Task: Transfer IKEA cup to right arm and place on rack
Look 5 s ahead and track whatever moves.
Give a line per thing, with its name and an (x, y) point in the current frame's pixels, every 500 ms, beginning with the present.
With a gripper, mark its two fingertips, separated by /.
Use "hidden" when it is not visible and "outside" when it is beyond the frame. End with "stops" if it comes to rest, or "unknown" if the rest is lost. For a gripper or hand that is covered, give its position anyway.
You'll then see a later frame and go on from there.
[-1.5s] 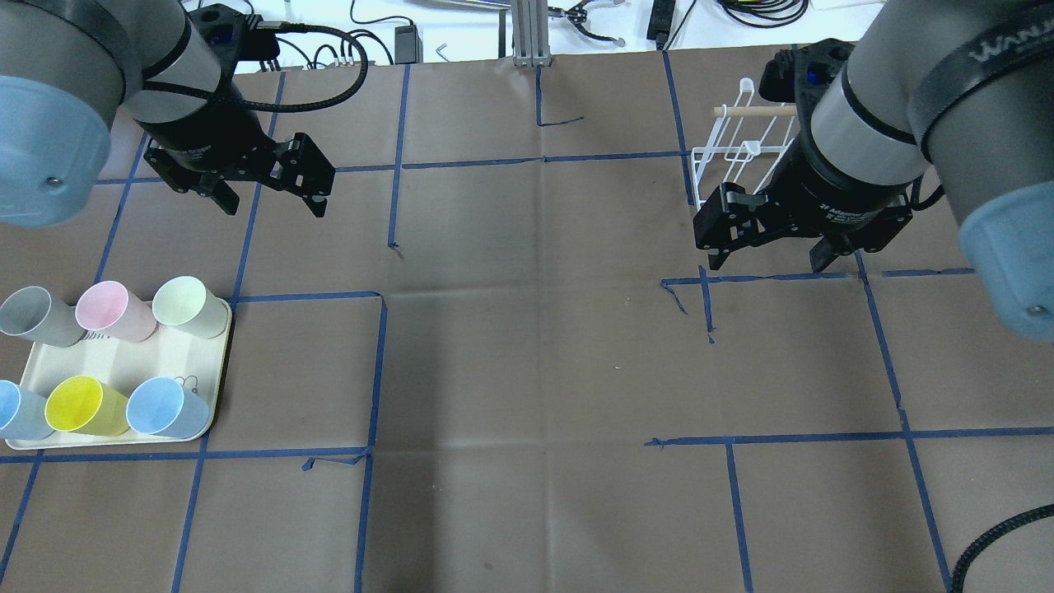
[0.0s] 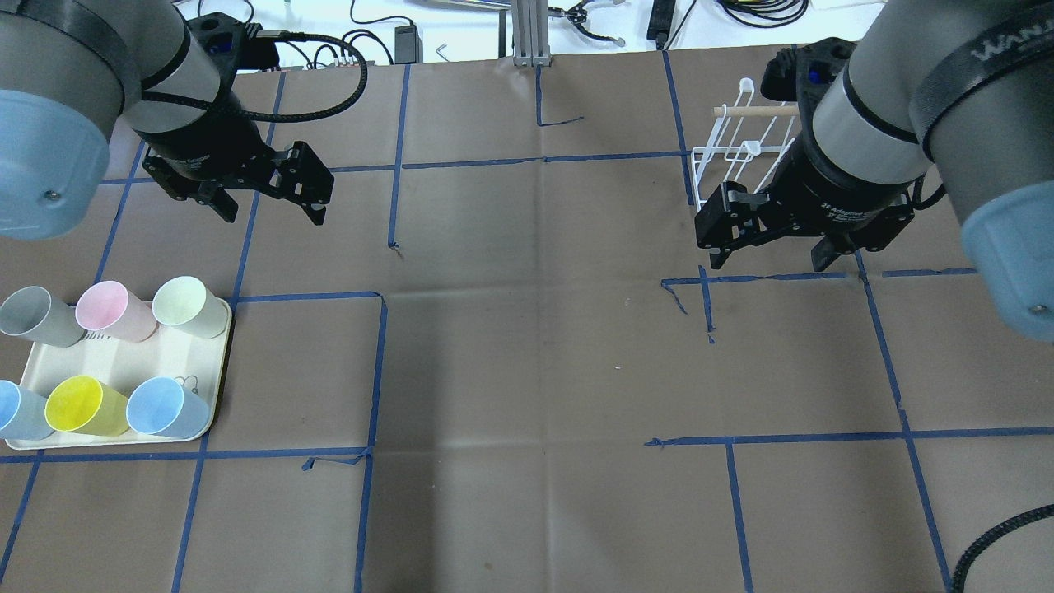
robot's left gripper: (238, 216)/(318, 218) (231, 218)/(310, 220) (138, 215)/(216, 213) (62, 230)/(137, 228) (75, 233)/(144, 231) (113, 248)/(176, 246) (148, 272)/(209, 271) (172, 291)/(230, 290) (178, 304)/(235, 303) (178, 303)/(230, 303) (199, 305)/(212, 304)
robot's right gripper: (716, 261)/(808, 264) (716, 262)/(808, 265) (716, 262)/(808, 265) (710, 264)/(801, 267) (694, 203)/(777, 217) (663, 134)/(734, 173) (608, 149)/(665, 203) (595, 184)/(643, 243) (582, 193)/(627, 250) (587, 189)/(625, 251) (585, 182)/(617, 240)

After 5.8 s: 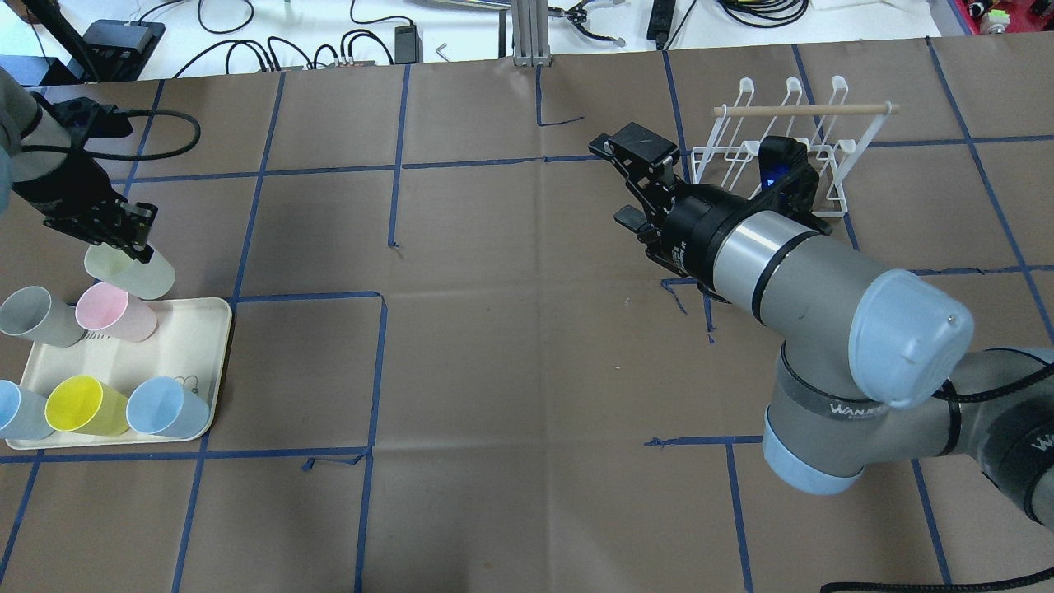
pale greenish-white cup: (130, 269) (99, 217) (195, 153) (319, 80) (409, 54) (457, 105) (504, 156) (527, 175) stops
robot's left gripper: (147, 258)/(148, 258) (106, 205)/(108, 205) (201, 140)/(202, 140) (322, 74)/(323, 74) (409, 66)/(411, 66) (471, 128)/(472, 129) (507, 192)/(508, 193) (529, 212)/(530, 213) stops
robot's right gripper: (595, 145)/(616, 209) (589, 162)/(602, 231) (586, 170)/(595, 241) (587, 168)/(597, 239) (587, 165)/(597, 236) (589, 169)/(598, 240) (596, 168)/(601, 240) (582, 160)/(588, 232) (567, 158)/(575, 230) (550, 148)/(559, 220) (545, 143)/(555, 215)

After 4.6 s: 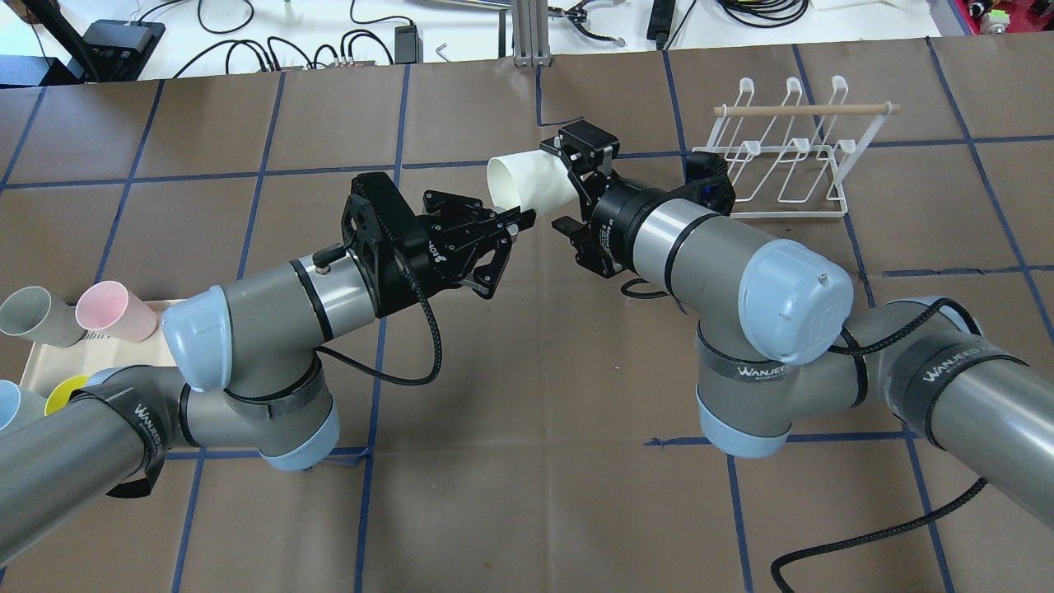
pale greenish-white cup: (534, 180) (534, 180) (532, 182) (529, 187) (529, 189) (555, 174) (627, 125) (697, 69) (746, 28) (759, 21) (755, 46)
robot's left gripper: (532, 214)/(533, 215) (532, 214)/(533, 215) (532, 213)/(533, 214) (526, 201)/(537, 215) (507, 185)/(541, 226) (443, 159)/(491, 209) (352, 124)/(405, 158) (290, 96)/(349, 113) (263, 80)/(330, 92) (242, 152)/(317, 151) (218, 240)/(302, 229)
robot's right gripper: (549, 147)/(558, 219) (545, 142)/(554, 214) (540, 149)/(548, 207) (538, 152)/(545, 205) (537, 152)/(545, 205) (552, 139)/(563, 189) (635, 85)/(658, 125) (686, 37)/(725, 56) (733, 0)/outside outside (736, 30)/(779, 25)

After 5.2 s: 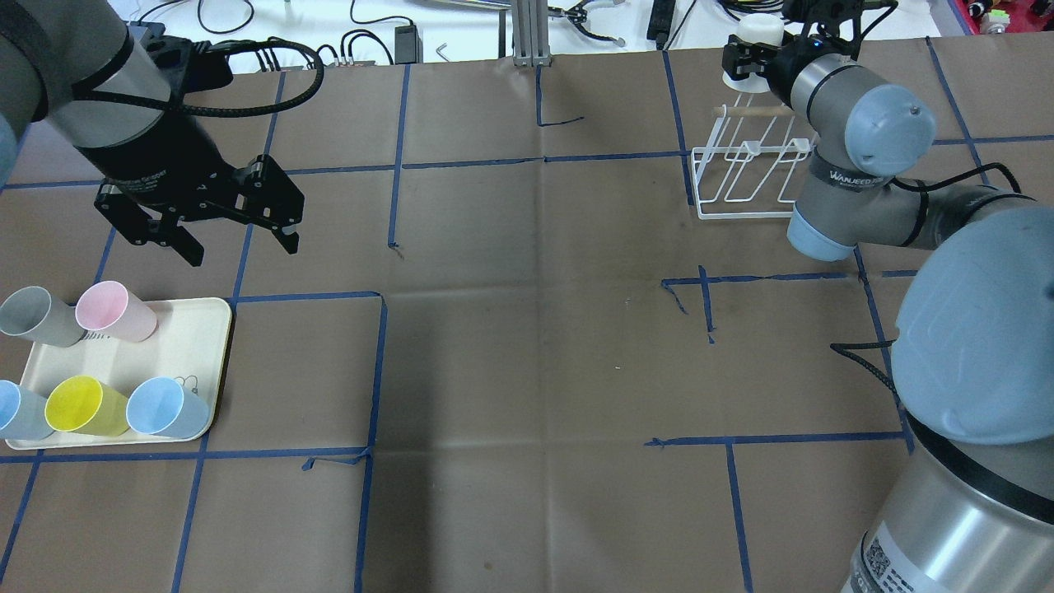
pale greenish-white cup: (753, 56) (748, 69) (738, 106) stops
light blue cup: (168, 409) (168, 409) (168, 409) (168, 409) (168, 409) (168, 409) (168, 409) (168, 409) (146, 383) (121, 355) (72, 279)
robot's left gripper: (204, 258)/(291, 246) (97, 310)/(190, 304) (25, 388)/(113, 380) (49, 403)/(129, 401) (102, 397)/(172, 395) (137, 398)/(201, 396) (157, 412)/(218, 410) (158, 407)/(214, 406) (176, 393)/(179, 393) (147, 352)/(149, 352) (81, 269)/(83, 269)
robot's right gripper: (733, 40)/(776, 36) (729, 48)/(773, 46) (724, 49)/(782, 48) (728, 31)/(788, 29) outside outside (614, 28)/(664, 70) (605, 70)/(624, 136) (607, 74)/(611, 146) stops

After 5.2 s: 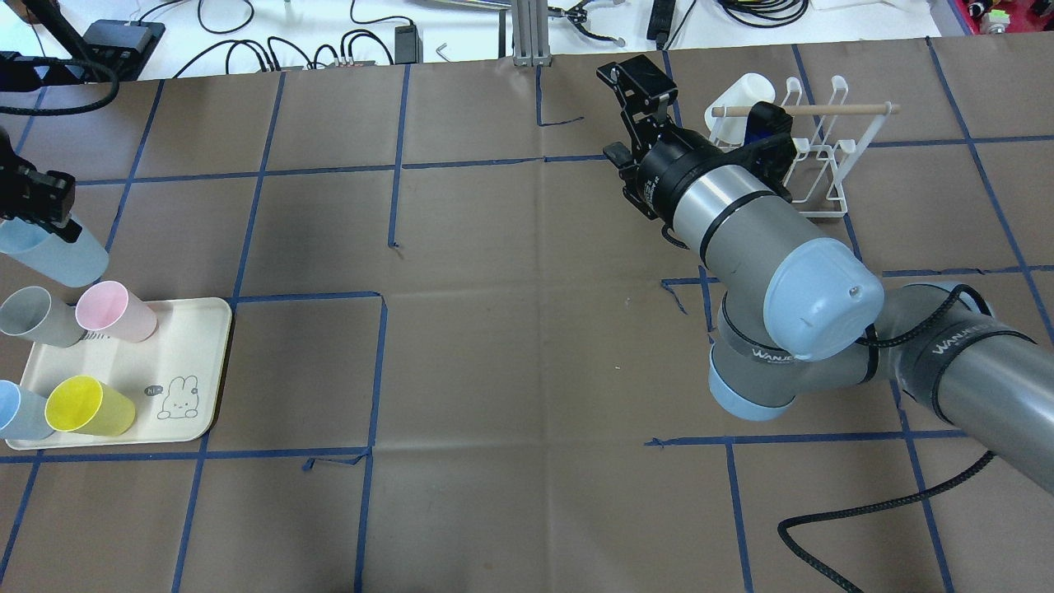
light blue cup: (54, 250) (147, 168) (249, 138) (351, 108) (444, 91) (488, 147) (492, 144) stops
robot's left gripper: (73, 235)/(75, 235) (156, 152)/(157, 152) (262, 65)/(263, 65) (364, 54)/(365, 54) (444, 108)/(444, 109) (488, 170)/(489, 171) (492, 165)/(493, 166) stops
robot's right gripper: (606, 71)/(610, 144) (606, 71)/(610, 143) (606, 71)/(610, 144) (606, 71)/(610, 143) (605, 71)/(610, 144) (596, 78)/(601, 150) (584, 99)/(589, 172) (570, 104)/(574, 179) (547, 102)/(548, 180) (529, 101)/(532, 178) (514, 96)/(519, 172)

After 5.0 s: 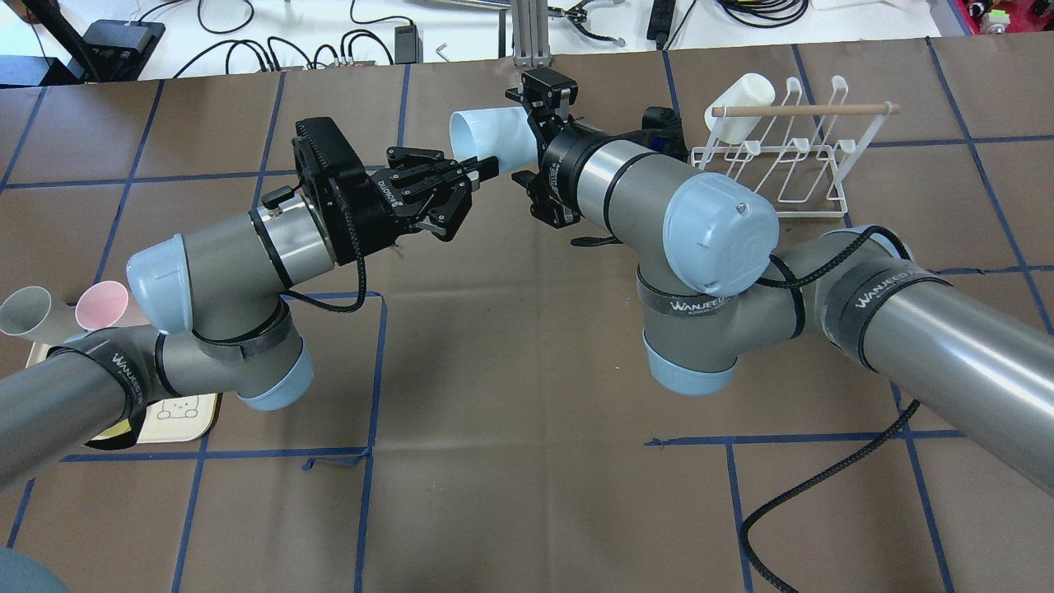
light blue cup: (496, 140) (496, 140) (494, 138) (494, 138) (495, 135) (510, 122) (577, 93) (674, 72) (771, 41) (820, 18) (845, 20)
robot's left gripper: (496, 162)/(497, 164) (497, 163)/(498, 164) (497, 163)/(498, 164) (495, 158)/(500, 164) (471, 142)/(506, 181) (408, 122)/(450, 161) (351, 81)/(392, 106) (319, 25)/(363, 30) (307, 52)/(366, 47) (262, 128)/(335, 125) (230, 174)/(311, 173)
robot's right gripper: (514, 96)/(518, 171) (507, 96)/(512, 167) (504, 104)/(508, 159) (504, 103)/(507, 158) (504, 103)/(508, 158) (513, 85)/(517, 140) (581, 48)/(599, 95) (662, 36)/(701, 57) (758, 11)/(807, 10) outside outside

